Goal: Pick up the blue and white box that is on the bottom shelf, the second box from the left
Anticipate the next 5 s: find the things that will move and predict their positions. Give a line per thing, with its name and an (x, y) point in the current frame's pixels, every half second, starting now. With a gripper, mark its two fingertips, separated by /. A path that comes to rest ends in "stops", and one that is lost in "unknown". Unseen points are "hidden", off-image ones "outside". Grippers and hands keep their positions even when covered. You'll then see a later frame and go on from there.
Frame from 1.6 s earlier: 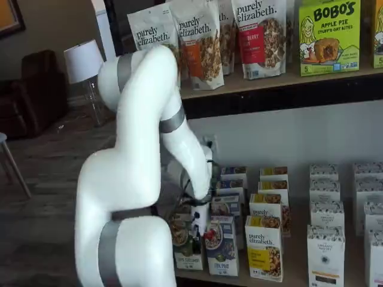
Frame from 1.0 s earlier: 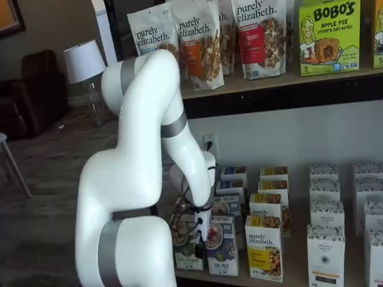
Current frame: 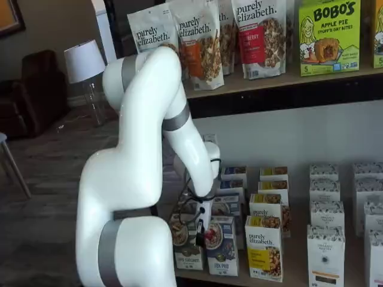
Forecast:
gripper: (200, 244)/(205, 224) (201, 237)/(207, 217) (204, 233)/(209, 213) (207, 229)/(212, 209) (209, 228)/(214, 209) (211, 229)/(216, 210) (213, 232)/(217, 214) (214, 235)/(218, 218) stops

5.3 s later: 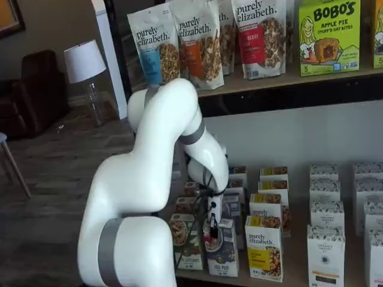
blue and white cereal box: (221, 248) (220, 249) (218, 250) (216, 253) (214, 256) (213, 258) (212, 259) (210, 253) (208, 246) (206, 240) (202, 235)
gripper: (215, 233)/(217, 222) (215, 234)/(217, 223) (213, 235)/(215, 224) (209, 238)/(212, 227) (207, 241)/(210, 230) (205, 245)/(208, 232) (204, 245)/(207, 233) (202, 237)/(206, 224) (198, 227)/(202, 215) (196, 221)/(200, 210) (192, 216)/(196, 204)

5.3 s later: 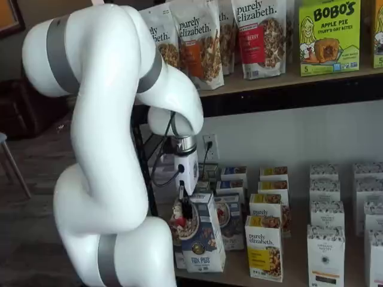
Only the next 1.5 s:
blue and white cereal box: (199, 233) (197, 227) (195, 214) (196, 202)
gripper: (189, 213)/(193, 202) (185, 210)/(190, 199) (185, 194)/(189, 183) unknown

